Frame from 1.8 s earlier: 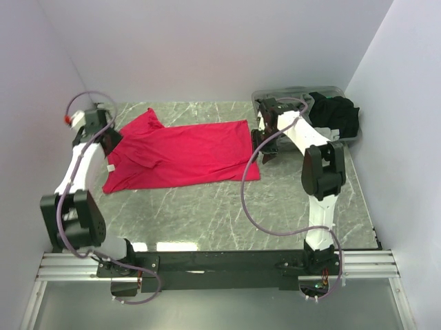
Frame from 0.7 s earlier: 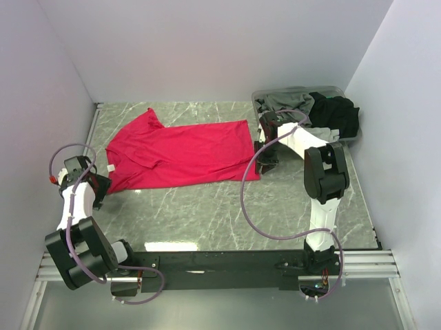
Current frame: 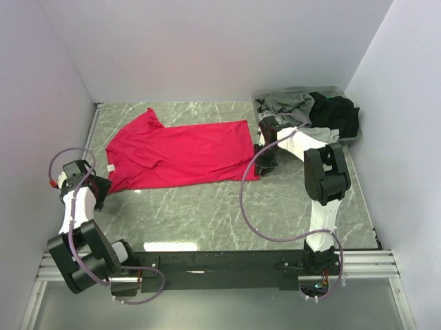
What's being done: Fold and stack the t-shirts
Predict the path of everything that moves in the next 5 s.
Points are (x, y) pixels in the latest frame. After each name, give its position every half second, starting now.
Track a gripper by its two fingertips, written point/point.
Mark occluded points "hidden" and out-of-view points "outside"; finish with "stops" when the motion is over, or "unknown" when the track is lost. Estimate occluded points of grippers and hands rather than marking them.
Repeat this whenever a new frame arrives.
red t-shirt: (176, 155) (176, 155) (176, 155) (176, 155) (176, 155) (176, 155) (176, 155) (176, 156) (176, 156) (176, 160) (174, 168)
robot's left gripper: (103, 203)/(109, 188) (104, 203)/(109, 188) (104, 203)/(109, 189) (104, 205)/(110, 190) (104, 205)/(110, 190) (103, 203)/(109, 188) (106, 205)/(111, 192) (104, 199)/(109, 188) (105, 192)/(106, 190) (101, 193)/(101, 193) (94, 201)/(94, 201)
robot's right gripper: (255, 175)/(260, 176) (255, 176)/(260, 176) (253, 179)/(259, 179) (251, 179)/(259, 179) (253, 180)/(259, 180) (257, 183)/(257, 183) (259, 184)/(259, 184) (259, 184)/(259, 184) (259, 184)/(259, 184) (261, 186)/(261, 186) (263, 198)/(263, 198)

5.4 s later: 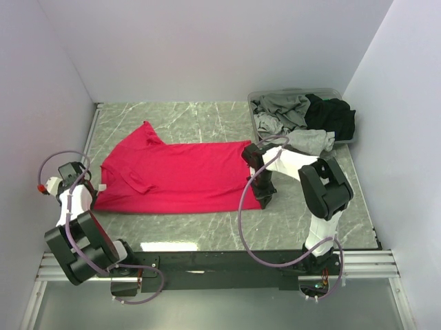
robot's left gripper: (88, 208)/(89, 207) (77, 201)/(82, 184) (126, 180)/(133, 171) (138, 194)/(145, 187) (141, 194)/(146, 189) (144, 188)/(144, 188) (151, 179)/(151, 179) (156, 176)/(156, 176) (155, 174)/(155, 174) (160, 172)/(160, 172) (159, 174)/(165, 173)
robot's right gripper: (263, 207)/(263, 207) (263, 195)/(269, 194) (249, 183)/(254, 182) (246, 182)/(251, 181) (246, 182)/(251, 181) (246, 182)/(251, 181) (246, 183)/(251, 183) (246, 184)/(251, 183) stops

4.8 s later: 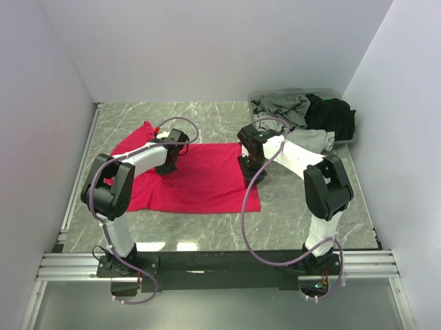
robot's left gripper: (161, 173)/(162, 173) (158, 168)/(171, 165) (144, 174)/(158, 166) (142, 172)/(154, 162) (140, 175)/(152, 165) (139, 169)/(152, 161) (140, 162)/(153, 154) (148, 158)/(160, 151) (134, 160)/(148, 151) (129, 185)/(142, 173) (118, 202)/(129, 187)

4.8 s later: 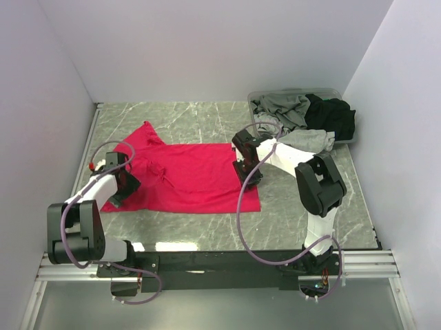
red t-shirt: (176, 175) (174, 176) (174, 177) (174, 177) (174, 177) (173, 183) (171, 195) (170, 203) stops
robot's left gripper: (122, 203)/(135, 190) (114, 201)/(124, 186) (108, 201)/(118, 185) (122, 172)/(134, 159) (126, 179)/(139, 167) (121, 193)/(132, 179) (116, 207)/(126, 189) (114, 213)/(124, 194) (104, 182)/(114, 163) (122, 143)/(135, 130) (127, 140)/(140, 127)
robot's right gripper: (244, 191)/(248, 189) (246, 196)/(250, 195) (247, 195)/(251, 194) (237, 184)/(242, 182) (235, 190)/(240, 189) (236, 200)/(241, 199) (236, 217)/(240, 215) (238, 220)/(243, 218) (249, 179)/(255, 178) (250, 159)/(256, 159) (249, 161)/(254, 161)

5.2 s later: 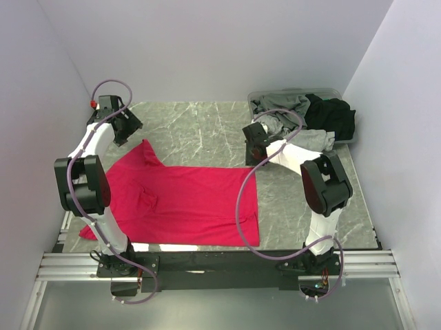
red t-shirt: (170, 203) (170, 203) (170, 203) (170, 203) (170, 203) (170, 203) (170, 203) (171, 194) (171, 187) (171, 188) (171, 192)
robot's left gripper: (128, 140)/(140, 128) (128, 140)/(141, 128) (138, 144)/(150, 135) (139, 148)/(149, 141) (142, 144)/(148, 139) (144, 142)/(147, 140) (145, 142)/(145, 142) (141, 128)/(141, 128) (138, 117)/(138, 117) (131, 139)/(131, 139) (116, 158)/(116, 158)
robot's right gripper: (250, 164)/(255, 164) (251, 167)/(254, 168) (251, 167)/(252, 167) (251, 167)/(252, 167) (251, 167)/(252, 167) (251, 167)/(252, 167) (252, 168)/(252, 168) (256, 166)/(256, 166) (254, 149)/(254, 149) (253, 156)/(253, 156) (252, 170)/(252, 170)

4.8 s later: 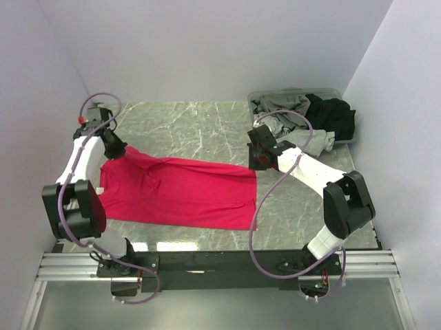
red t-shirt: (172, 191) (171, 195) (170, 197) (170, 198) (170, 198) (170, 198) (170, 198) (171, 198) (191, 189) stops
robot's left gripper: (123, 154)/(123, 154) (115, 165)/(115, 165) (115, 178)/(115, 178) (114, 185)/(114, 185) (107, 182)/(107, 182) (111, 182)/(111, 182) (117, 180)/(117, 180) (128, 182)/(128, 182) (143, 169)/(143, 169) stops
robot's right gripper: (253, 167)/(253, 167) (252, 176)/(252, 176) (252, 188)/(252, 188) (252, 194)/(252, 194) (254, 196)/(254, 196) (252, 189)/(256, 189) (234, 185)/(238, 184) (236, 193)/(239, 193) (255, 184)/(258, 185) (231, 163)/(234, 163) (179, 181)/(182, 180)

